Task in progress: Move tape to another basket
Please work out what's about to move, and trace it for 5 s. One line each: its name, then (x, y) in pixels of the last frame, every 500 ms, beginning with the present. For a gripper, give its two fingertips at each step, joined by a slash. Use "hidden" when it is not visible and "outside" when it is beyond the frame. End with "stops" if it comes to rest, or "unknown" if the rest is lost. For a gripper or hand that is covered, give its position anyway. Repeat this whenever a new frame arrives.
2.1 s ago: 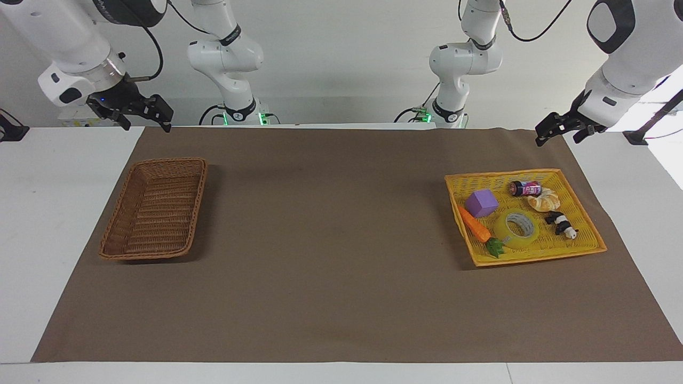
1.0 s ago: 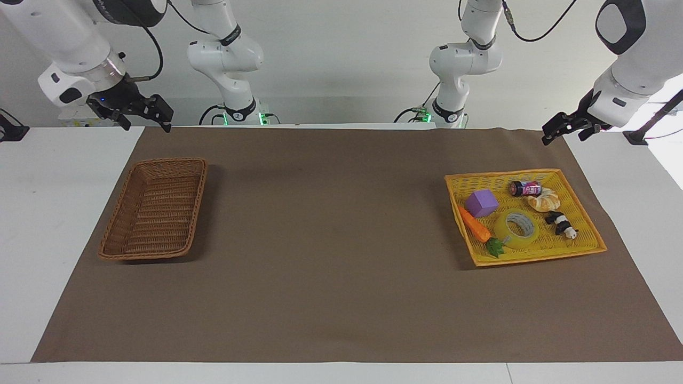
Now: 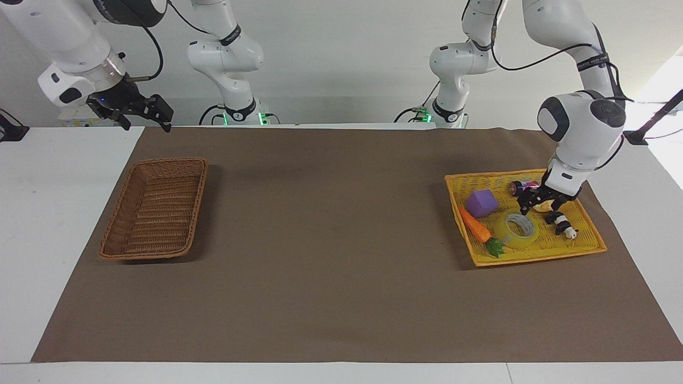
yellow tape roll: (516, 228) (516, 228) (516, 228) (518, 226) (504, 213) (426, 184) (397, 175) (405, 176) stops
robot's left gripper: (525, 213)/(554, 209) (529, 227)/(551, 223) (526, 232)/(543, 229) (527, 234)/(533, 233) (524, 219)/(531, 217) (422, 186)/(430, 185) (411, 183)/(418, 181) stops
robot's right gripper: (129, 127)/(167, 129) (129, 127)/(167, 129) (129, 127)/(167, 128) (129, 124)/(167, 125) (131, 125)/(168, 124) (131, 125)/(169, 124) (164, 135)/(194, 125) (238, 157)/(252, 137) (316, 174)/(328, 155) (364, 184)/(378, 170) (373, 180)/(388, 166)

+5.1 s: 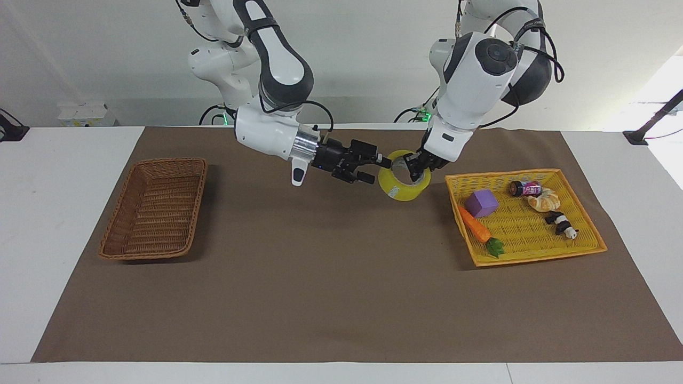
yellow tape roll: (403, 175) (404, 175) (406, 173) (404, 172) (404, 172) (397, 176) (320, 190) (209, 189) (166, 184) (169, 191) (168, 196)
robot's left gripper: (414, 180)/(421, 178) (414, 179)/(421, 177) (415, 177)/(422, 175) (414, 177)/(421, 175) (412, 174)/(423, 172) (446, 152)/(475, 145) (529, 156)/(559, 148) (566, 157)/(592, 147) (546, 145)/(580, 136) (545, 147)/(579, 137) (540, 147)/(574, 137)
robot's right gripper: (375, 180)/(390, 165) (379, 178)/(392, 165) (384, 176)/(399, 163) (389, 175)/(398, 166) (388, 176)/(398, 167) (386, 178)/(395, 170) (310, 199)/(318, 190) (181, 189)/(185, 181) (153, 189)/(157, 182) (158, 195)/(163, 188) (153, 203)/(162, 189)

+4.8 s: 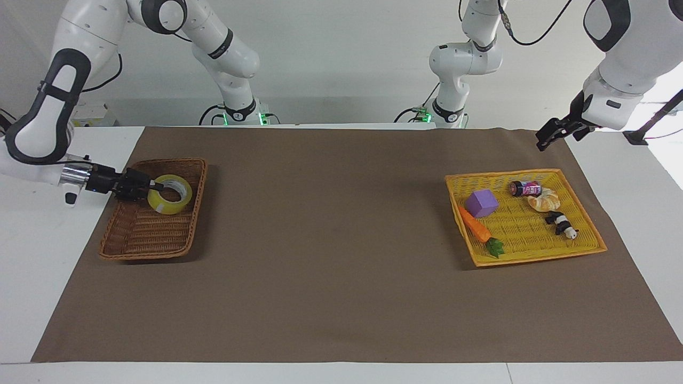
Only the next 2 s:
robot's right gripper: (157, 197)/(163, 189) (145, 207)/(160, 190) (134, 186)/(167, 169) (145, 156)/(182, 152) (128, 144)/(167, 142)

